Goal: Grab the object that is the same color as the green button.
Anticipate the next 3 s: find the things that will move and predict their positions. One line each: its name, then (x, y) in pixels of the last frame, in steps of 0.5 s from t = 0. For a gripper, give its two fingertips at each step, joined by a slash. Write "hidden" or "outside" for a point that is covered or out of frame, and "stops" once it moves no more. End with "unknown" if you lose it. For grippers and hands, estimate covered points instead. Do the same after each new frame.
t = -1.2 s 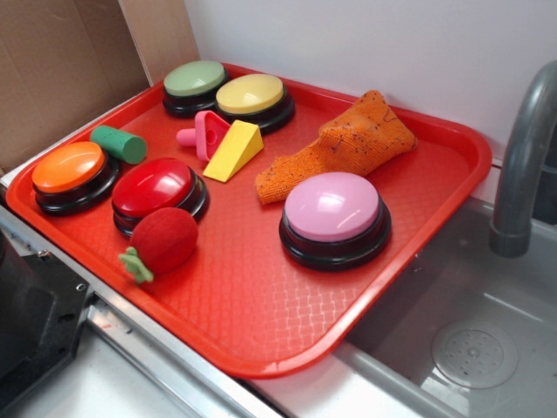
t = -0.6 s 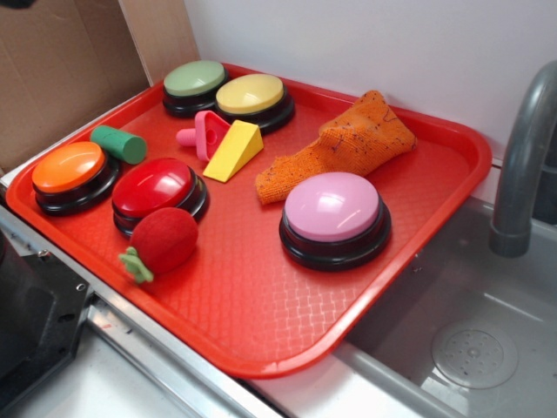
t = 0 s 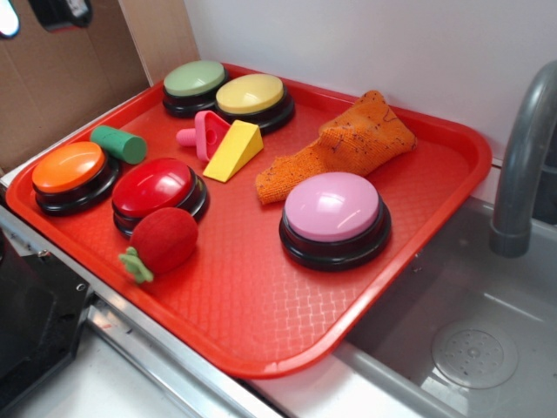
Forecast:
robot's right gripper: (16, 33)/(74, 25) (48, 79)/(106, 66) (70, 113)/(124, 97) (86, 139)/(138, 120) (94, 153)/(144, 135) (104, 153)/(145, 137) (108, 140)/(149, 124)

